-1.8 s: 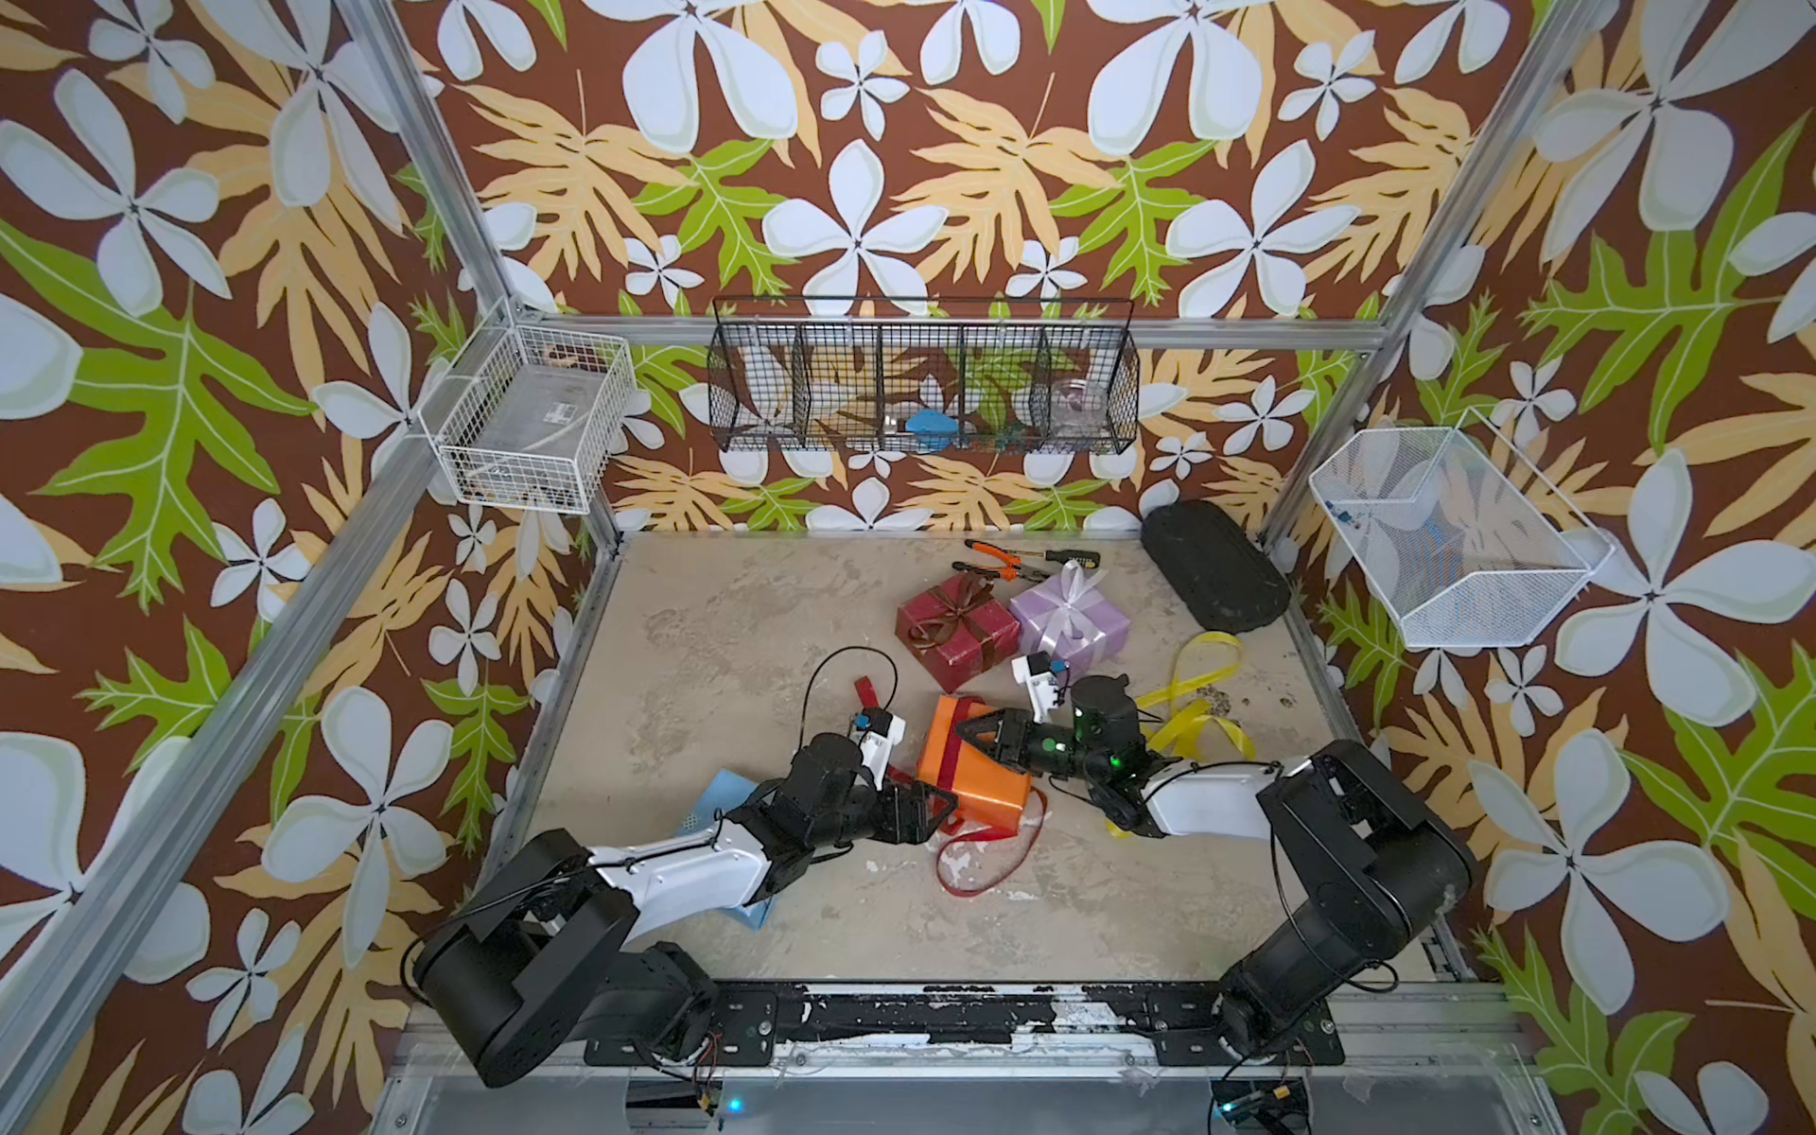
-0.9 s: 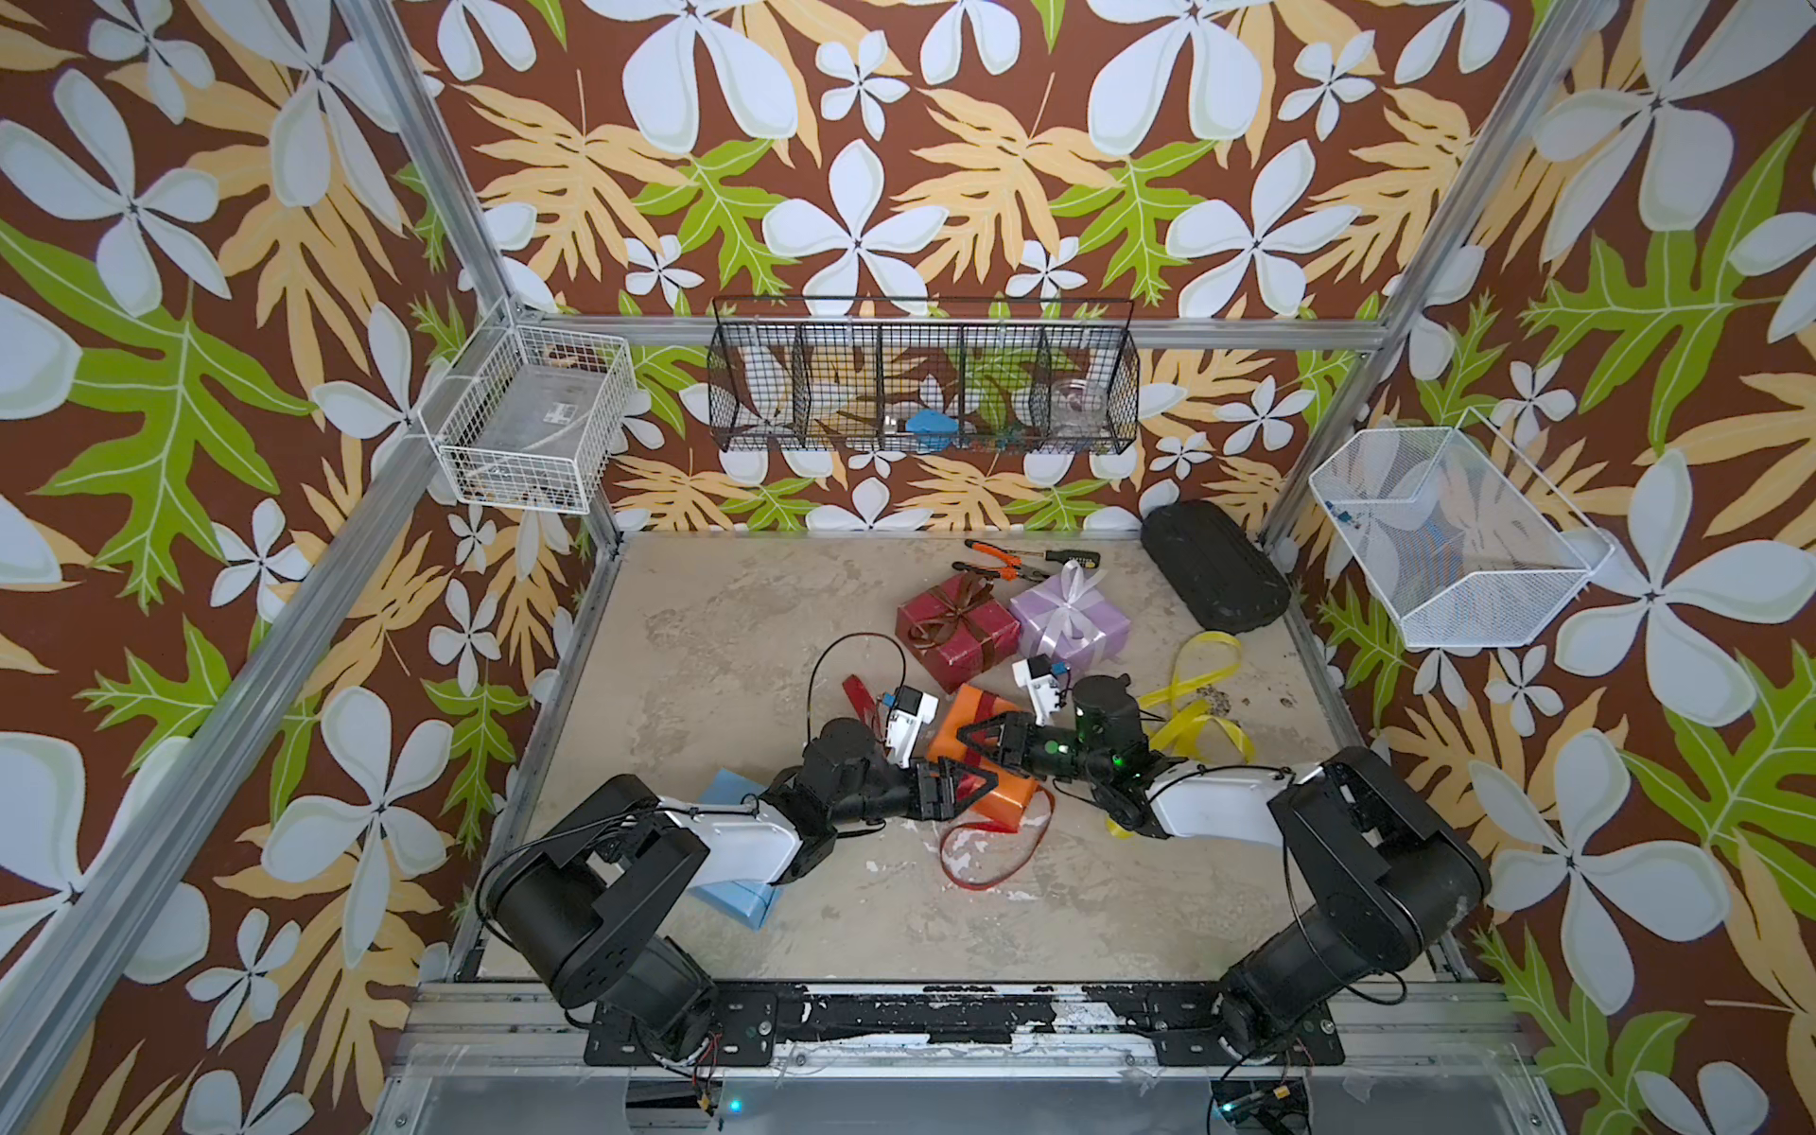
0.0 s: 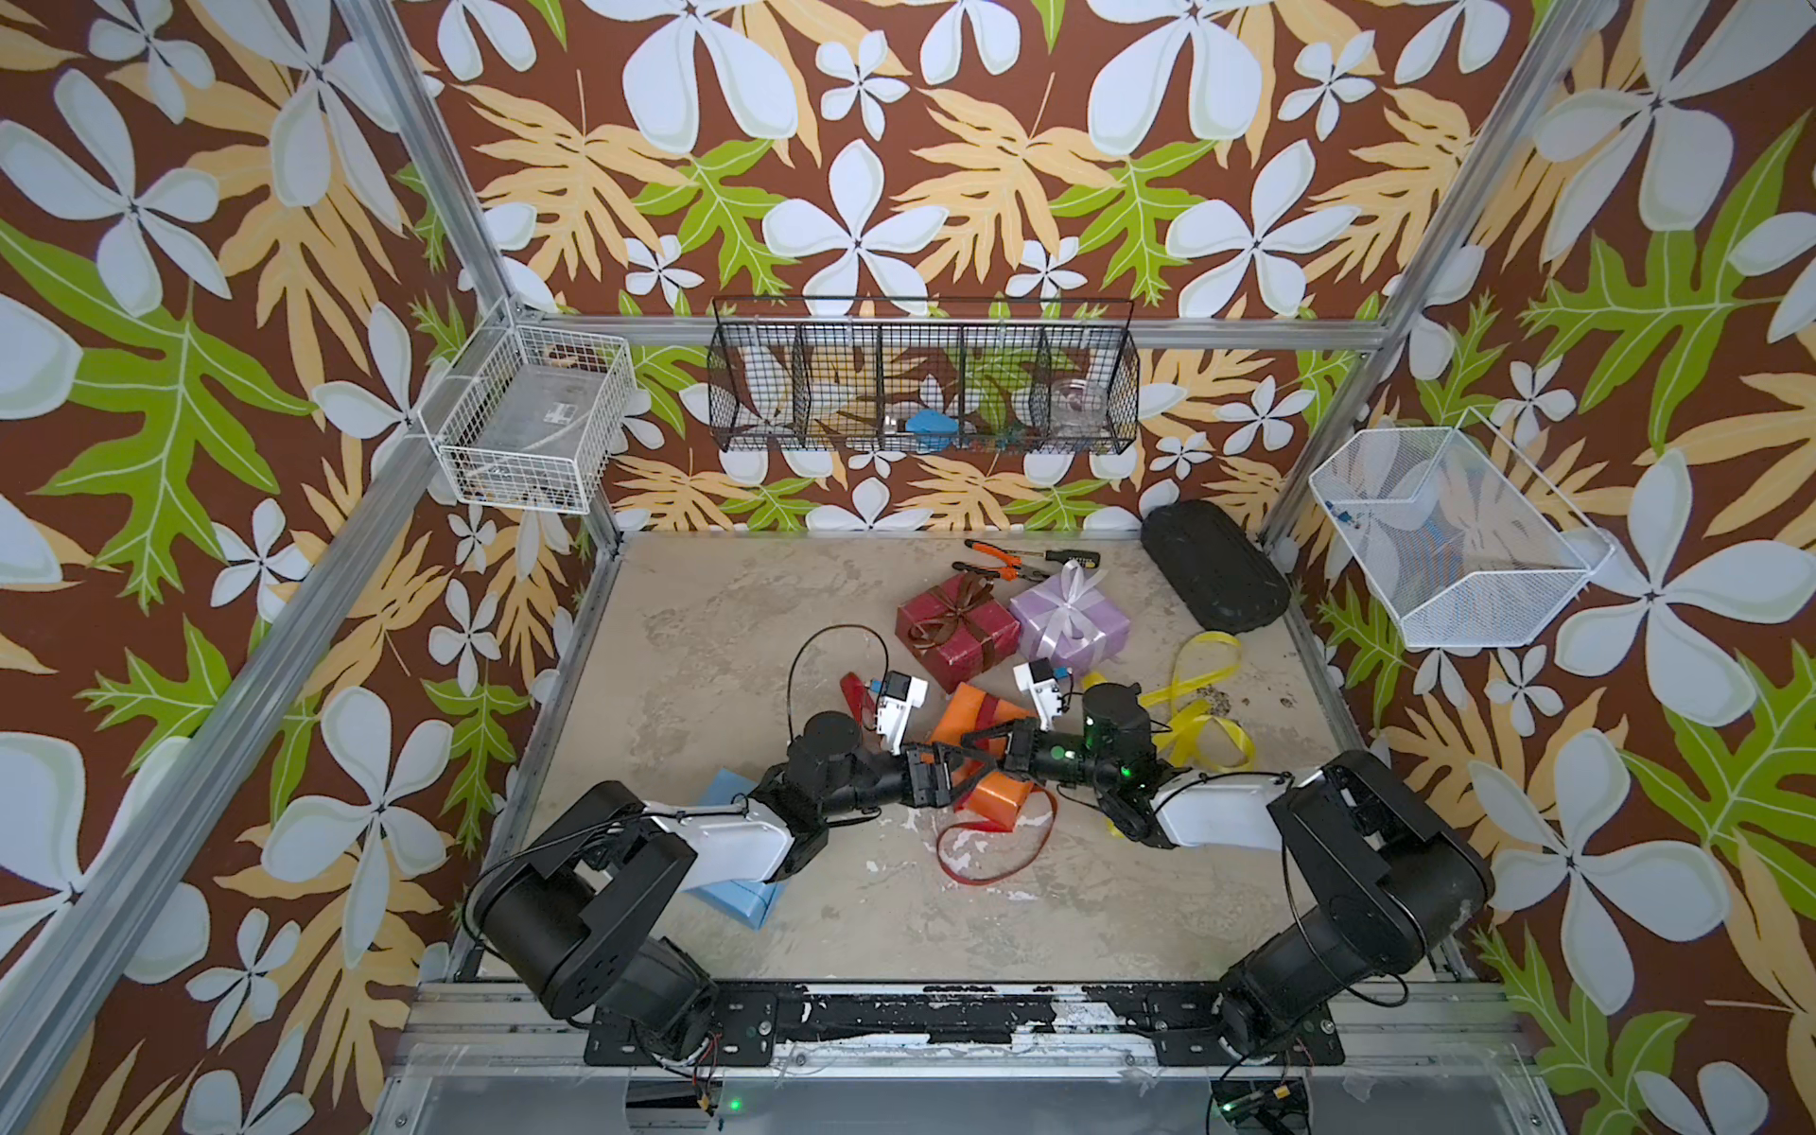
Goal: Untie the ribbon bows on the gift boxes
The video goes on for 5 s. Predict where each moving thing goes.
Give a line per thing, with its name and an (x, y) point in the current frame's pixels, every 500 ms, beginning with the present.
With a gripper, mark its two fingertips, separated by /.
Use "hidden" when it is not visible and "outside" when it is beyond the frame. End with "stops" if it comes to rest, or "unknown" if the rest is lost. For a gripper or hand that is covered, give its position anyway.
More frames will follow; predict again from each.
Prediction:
orange gift box: (985, 755) (979, 755) (987, 755) (999, 760) (993, 760) (995, 759) (996, 758) (1000, 754) (1009, 749) stops
red ribbon: (970, 797) (973, 800) (979, 800) (985, 792) (990, 772) (994, 762) (999, 749) (1001, 726) (1005, 706) (1009, 688) (1018, 665)
robot's left gripper: (962, 757)/(993, 761) (913, 715)/(962, 719) (924, 726)/(975, 734) (928, 727)/(977, 735) (921, 729)/(972, 737) (923, 732)/(973, 739) (926, 731)/(976, 739) (925, 731)/(975, 739) (925, 730)/(975, 738) (937, 711)/(991, 720) (946, 723)/(999, 731)
robot's right gripper: (962, 741)/(962, 741) (965, 736)/(965, 736) (962, 723)/(963, 724) (969, 695)/(969, 695) (987, 658)/(988, 658) (993, 637)/(993, 637) (997, 612)/(997, 612) (1000, 576)/(1001, 576) (1009, 535)/(1010, 535) (1008, 516)/(1009, 515) (1008, 498)/(1010, 497)

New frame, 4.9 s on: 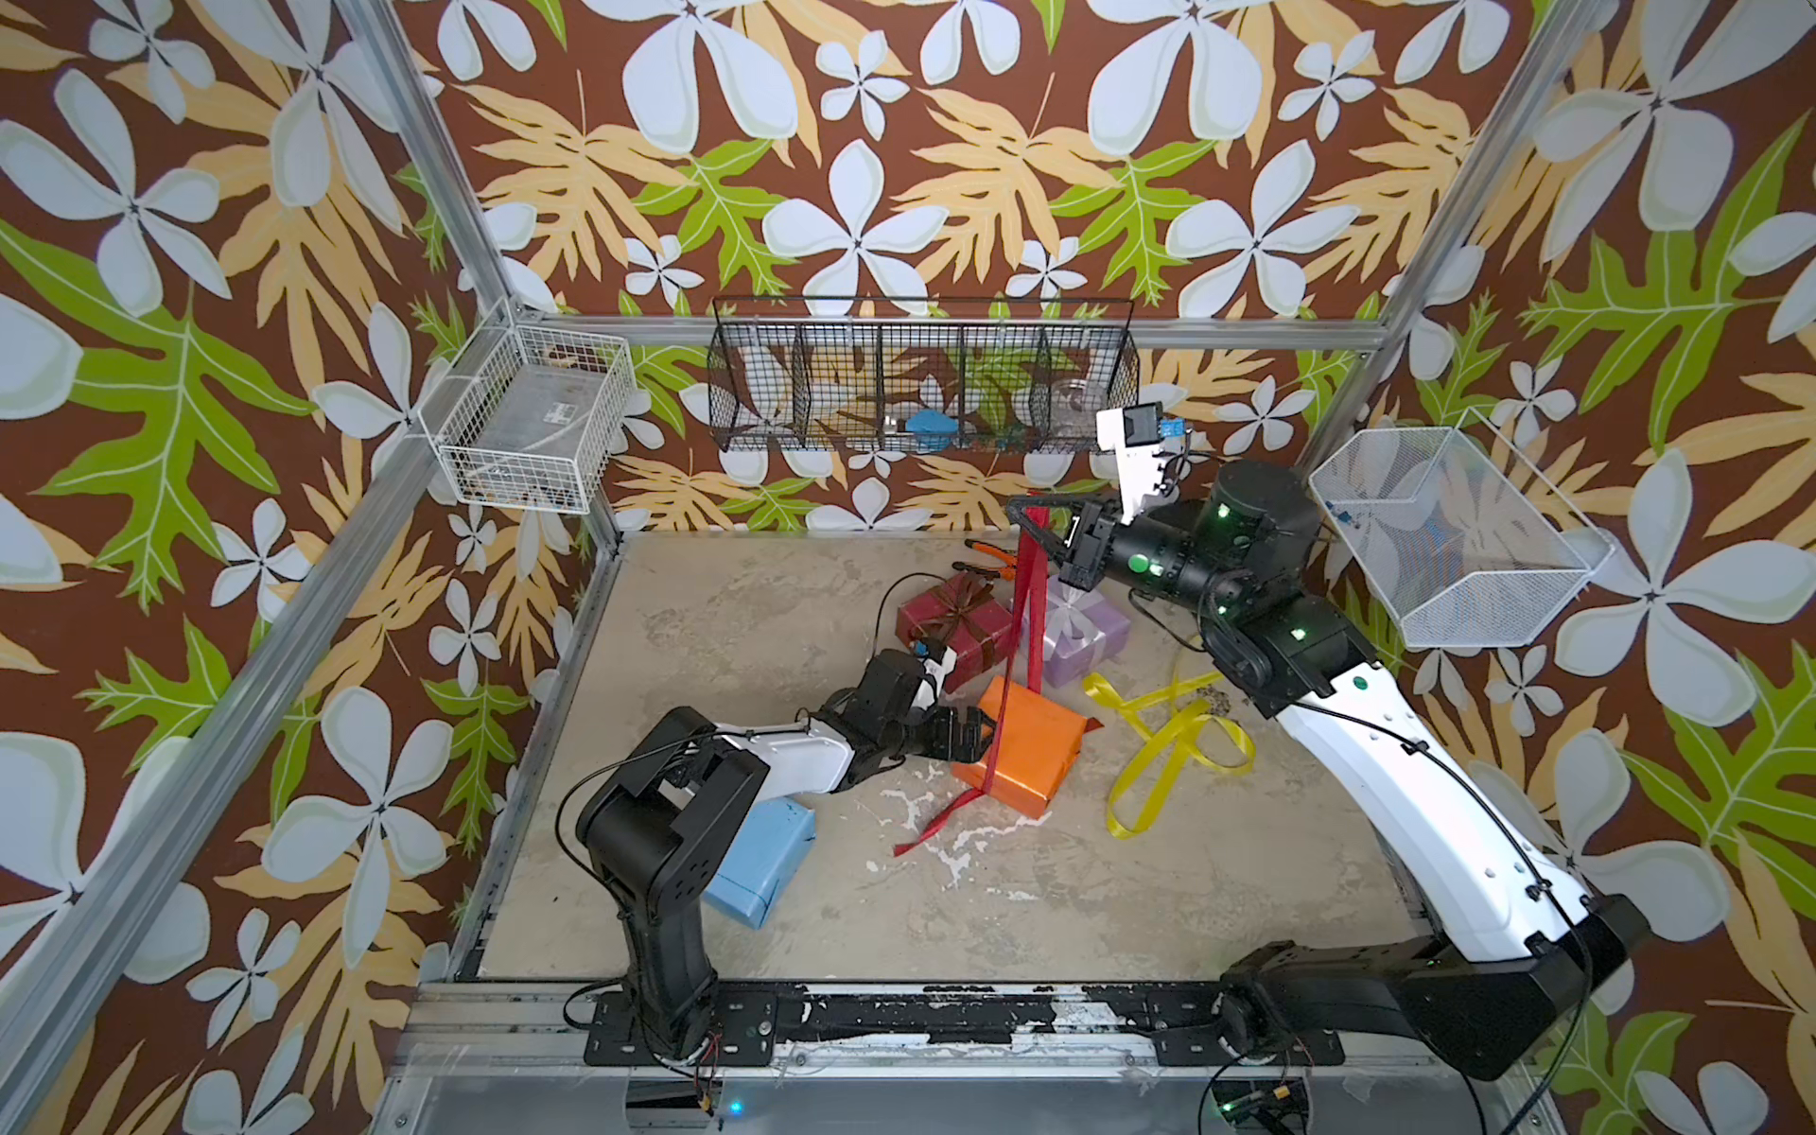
orange gift box: (1021, 746) (1020, 746) (1019, 746) (1019, 746) (1019, 746) (1019, 746) (1019, 746) (1003, 746) (966, 744) (914, 739) (894, 732)
red ribbon: (1013, 672) (1053, 620) (1093, 567) (1163, 559) (1163, 695) (1134, 730) (1136, 731) (1149, 727) (1169, 723) (1175, 720) (1160, 719)
robot's left gripper: (946, 723)/(999, 731) (945, 722)/(998, 730) (943, 721)/(997, 729) (944, 720)/(998, 729) (945, 719)/(998, 728) (944, 719)/(998, 728) (941, 716)/(996, 724) (940, 718)/(994, 724) (896, 695)/(947, 691) (873, 694)/(924, 687) (894, 709)/(945, 706)
robot's right gripper: (1007, 503)/(1008, 503) (1039, 437)/(1040, 436) (1153, 347)/(1155, 346) (1294, 290)/(1297, 290) (1241, 479)/(1243, 479) (1153, 656)/(1155, 656) (1127, 653)/(1192, 672) (1102, 689)/(1168, 697) (1014, 750)/(1044, 754) (927, 751)/(952, 750) (963, 696)/(997, 696)

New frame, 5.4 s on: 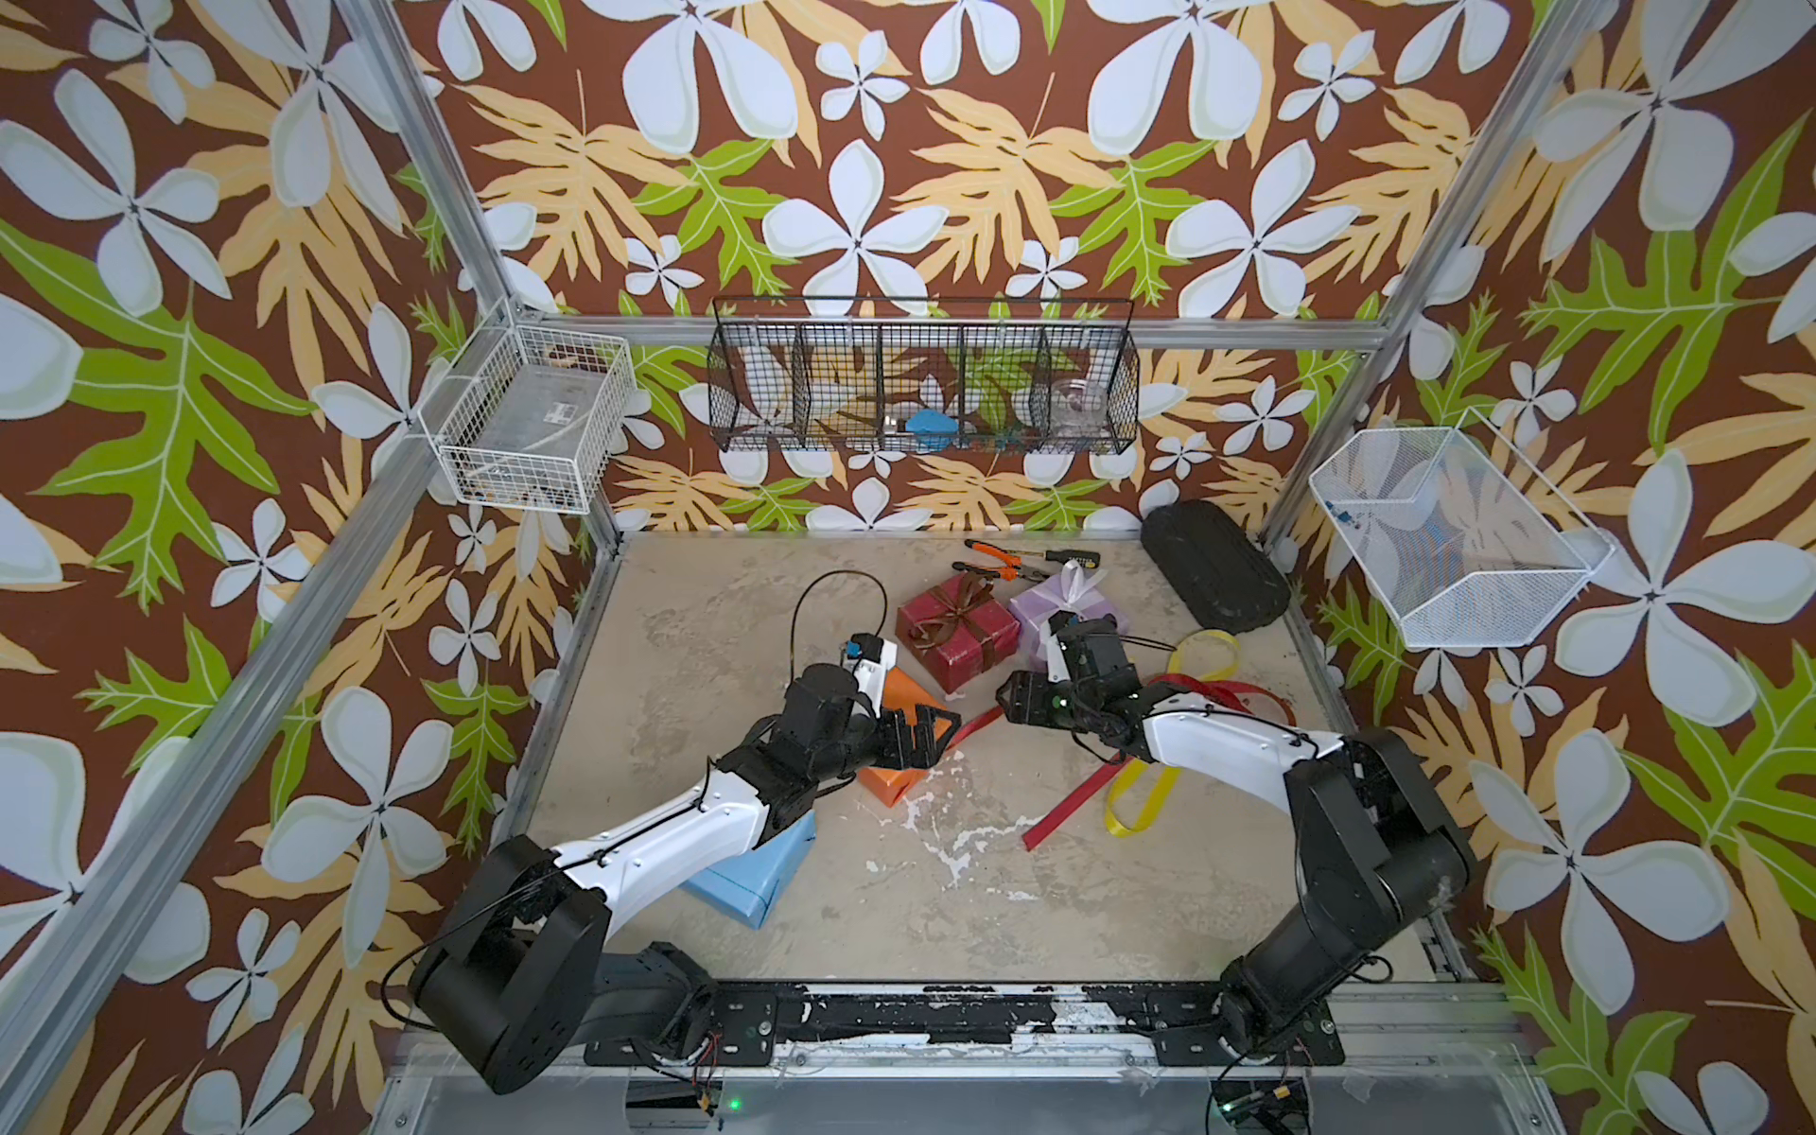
orange gift box: (894, 732) (894, 732) (894, 732) (891, 726) (871, 711) (841, 694) (809, 675) stops
red ribbon: (1135, 724) (1132, 724) (1129, 724) (1115, 724) (1128, 729) (1132, 733) (1135, 738) (1163, 741) (1172, 738) stops
dark red gift box: (956, 630) (956, 630) (956, 630) (956, 630) (956, 630) (956, 630) (956, 630) (956, 630) (956, 633) (959, 638) (966, 674)
brown ribbon: (956, 616) (956, 616) (956, 616) (956, 616) (956, 616) (956, 616) (956, 616) (956, 616) (956, 619) (957, 624) (963, 660)
yellow ribbon: (1172, 729) (1172, 729) (1172, 729) (1172, 729) (1172, 729) (1172, 732) (1172, 735) (1189, 746) (1209, 755) stops
robot's left gripper: (904, 717)/(958, 720) (892, 711)/(949, 719) (906, 721)/(962, 732) (949, 771)/(999, 779) (930, 735)/(984, 733) (844, 685)/(901, 669) (863, 680)/(918, 668) (887, 624)/(942, 614) (906, 579)/(959, 573) (939, 582)/(985, 581) (944, 631)/(984, 632)
robot's right gripper: (999, 695)/(1040, 700) (991, 691)/(1026, 698) (1039, 708)/(1041, 708) (992, 699)/(994, 699) (1011, 713)/(1017, 715) (1061, 713)/(1065, 715) (1072, 699)/(1081, 703) (1153, 716)/(1164, 719) (1110, 690)/(1146, 695) (1038, 685)/(1098, 686) (1025, 687)/(1073, 690)

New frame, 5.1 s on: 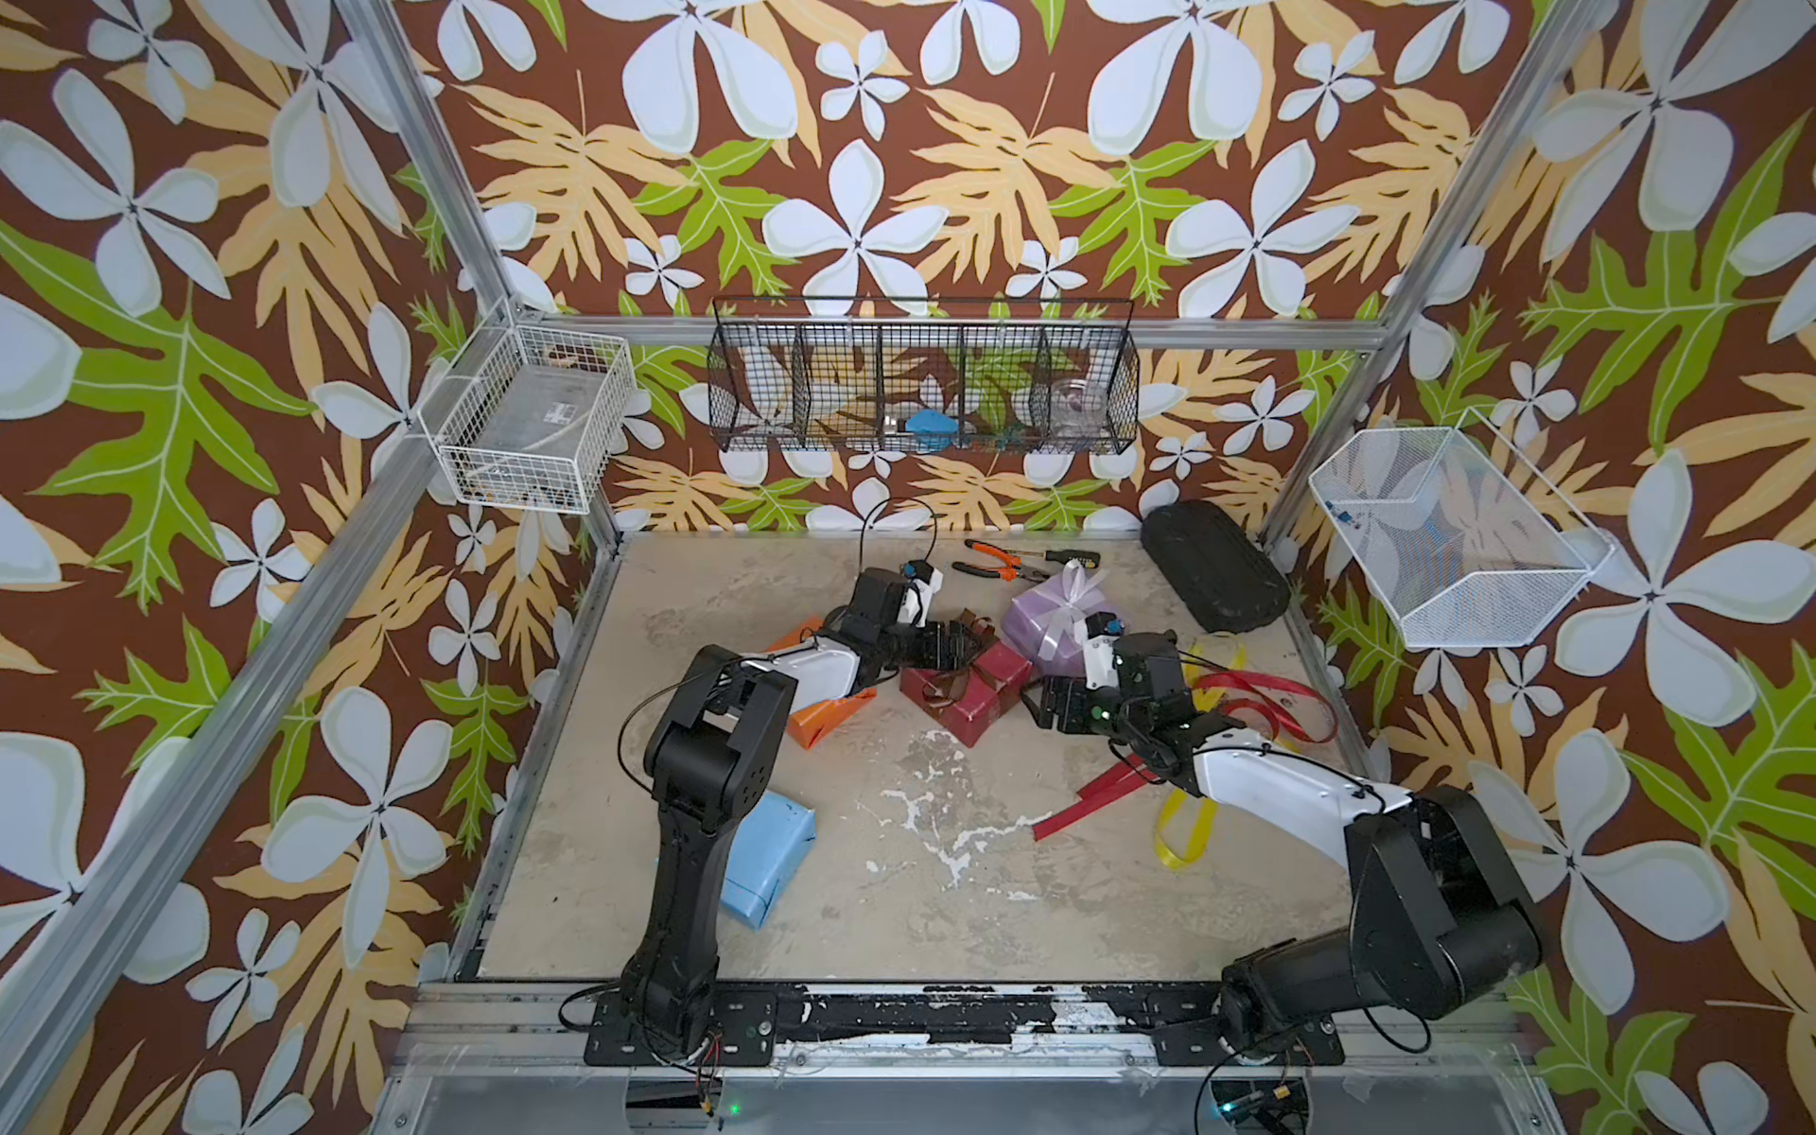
dark red gift box: (968, 681) (965, 743) (968, 749) (959, 743) (979, 741) stops
brown ribbon: (965, 667) (962, 726) (965, 732) (959, 729) (979, 727) stops
robot's left gripper: (942, 641)/(983, 643) (934, 701)/(977, 703) (911, 717)/(957, 713) (918, 754)/(956, 741) (934, 723)/(971, 711) (903, 743)/(925, 735) (903, 732)/(923, 721) (927, 731)/(947, 720) stops
robot's right gripper: (1021, 691)/(1065, 694) (1016, 726)/(1048, 728) (1012, 721)/(1042, 717) (995, 731)/(1020, 726) (1009, 769)/(1036, 762) (1036, 730)/(1078, 725) stops

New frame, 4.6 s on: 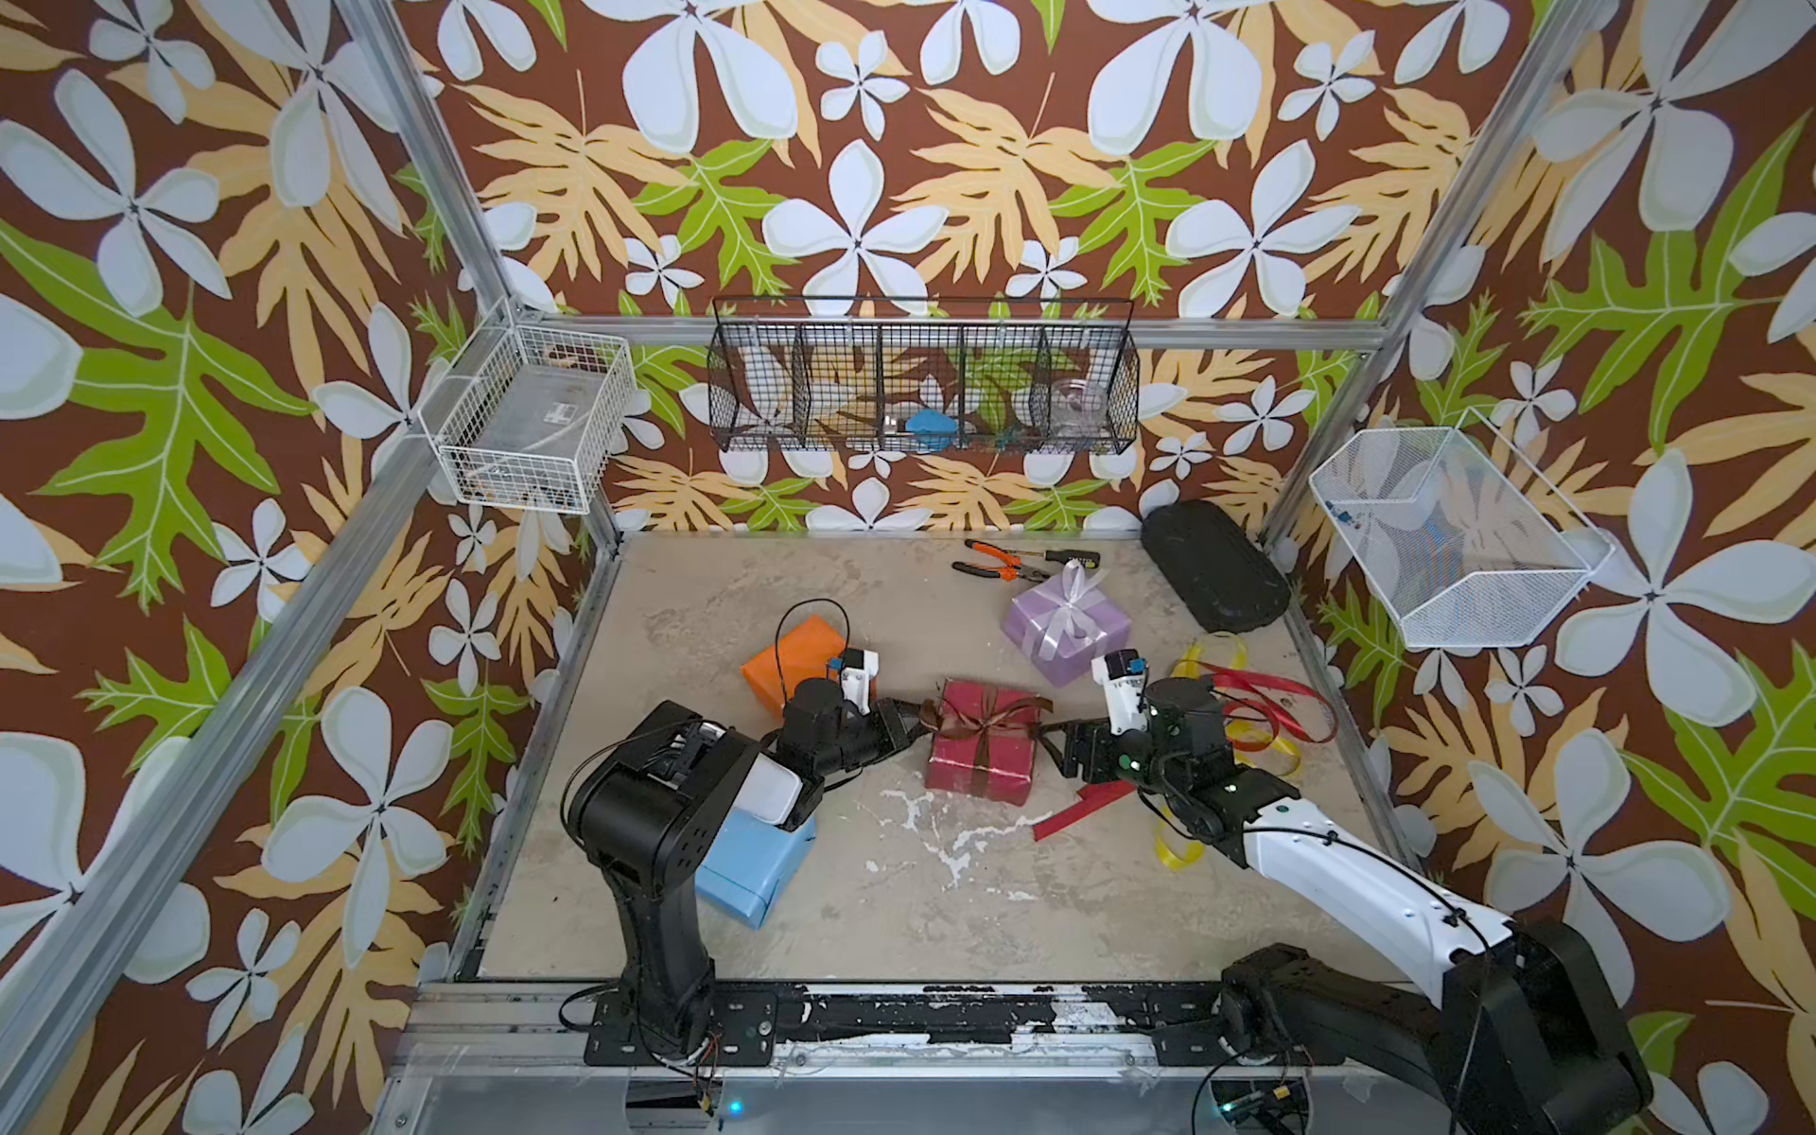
robot's right gripper: (1038, 732)/(1080, 727) (1038, 731)/(1080, 727) (1040, 728)/(1083, 724) (1029, 700)/(1064, 698) (1039, 706)/(1067, 720) (1035, 684)/(1048, 697) (1031, 670)/(1043, 683) (1035, 672)/(1035, 672) (1036, 668)/(1036, 669) (1047, 662)/(1048, 662) (1097, 667)/(1098, 668)

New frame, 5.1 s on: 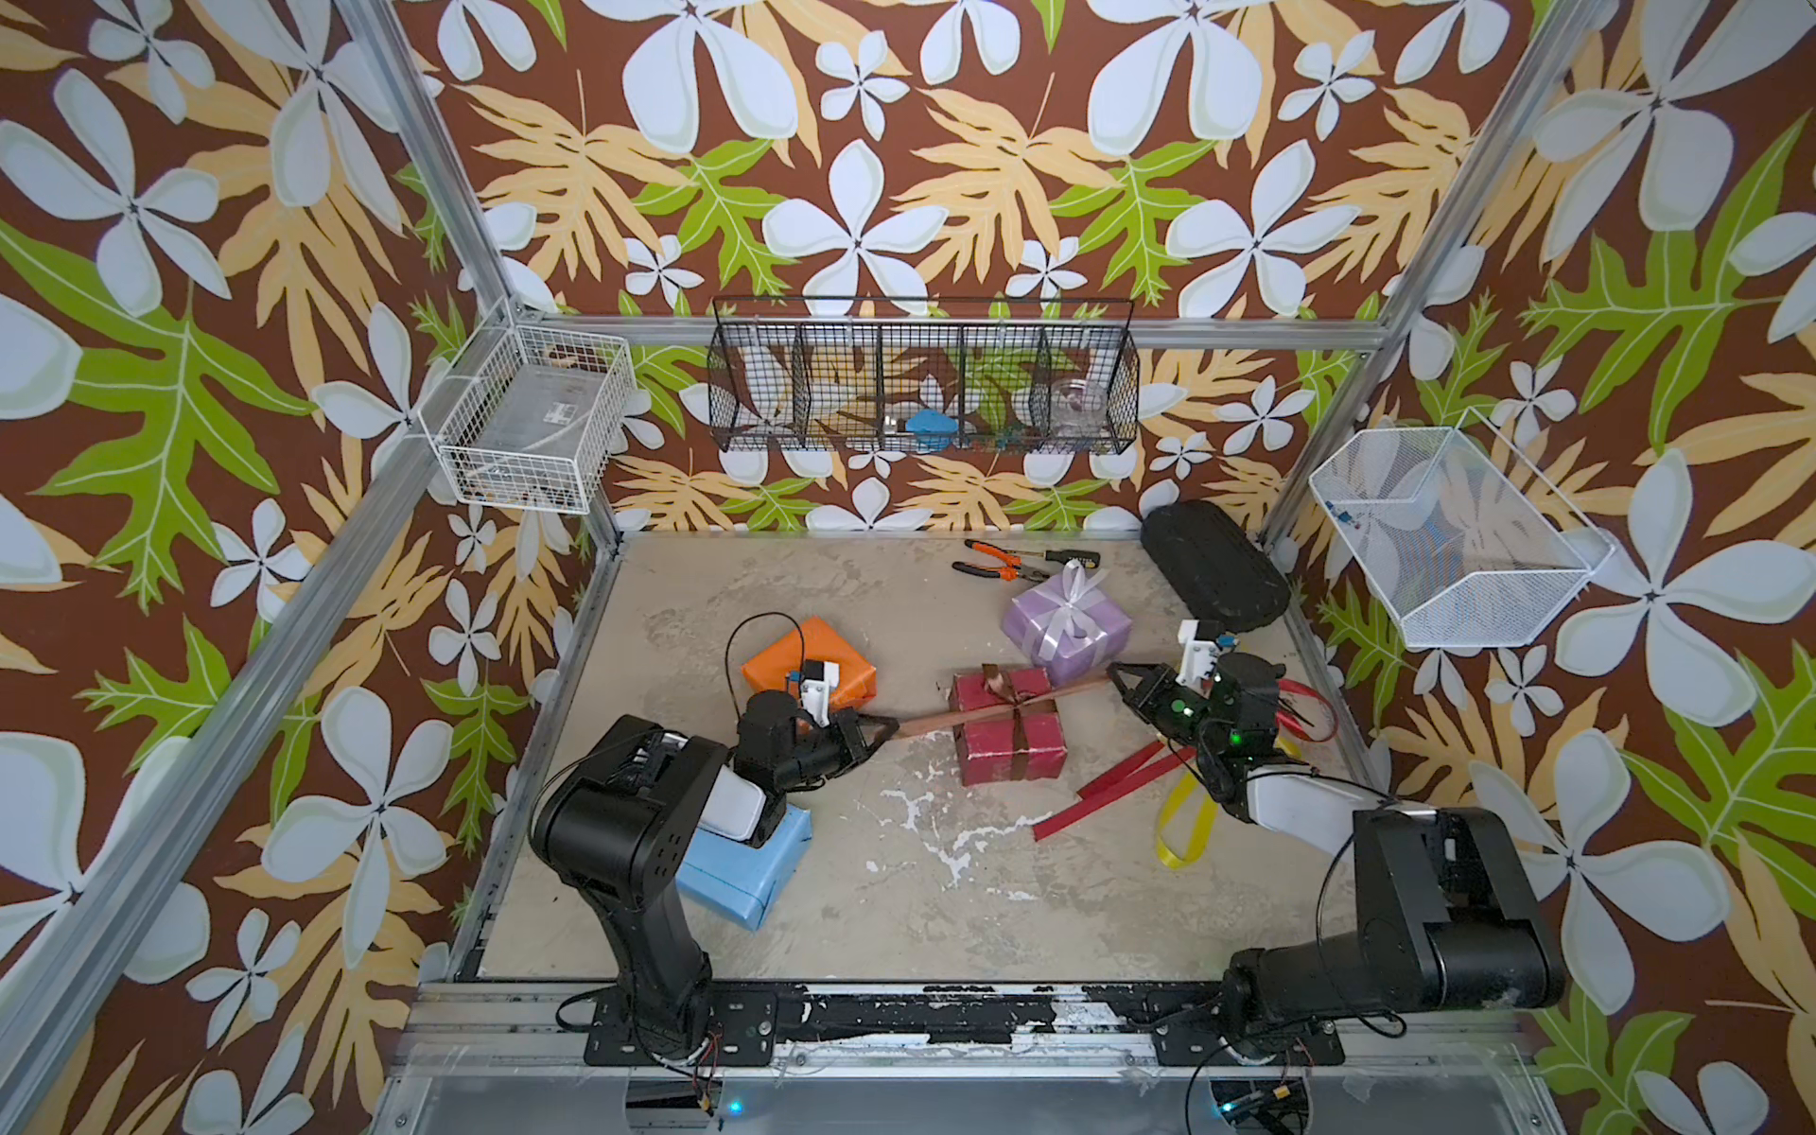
brown ribbon: (1007, 709) (1010, 705) (1011, 701) (1012, 703) (1010, 712) (1010, 712) (1008, 714) (996, 728) (987, 741) stops
light blue gift box: (738, 851) (703, 880) stops
robot's left gripper: (895, 724)/(896, 723) (841, 705)/(842, 705) (811, 695)/(811, 695) (795, 692)/(799, 687) (838, 674)/(865, 655) (939, 635)/(968, 627) (985, 646)/(1015, 640) (964, 688)/(990, 679) (919, 681)/(953, 675) (912, 736)/(950, 732) (921, 744)/(957, 741)
robot's right gripper: (1110, 667)/(1111, 668) (1147, 668)/(1147, 668) (1214, 660)/(1215, 660) (1230, 672)/(1230, 673) (1141, 655)/(1184, 684) (1046, 743)/(1094, 753) (1050, 738)/(1099, 745) (1016, 731)/(1046, 731) (1035, 724)/(1062, 722) (990, 754)/(1010, 751) (962, 753)/(973, 751)

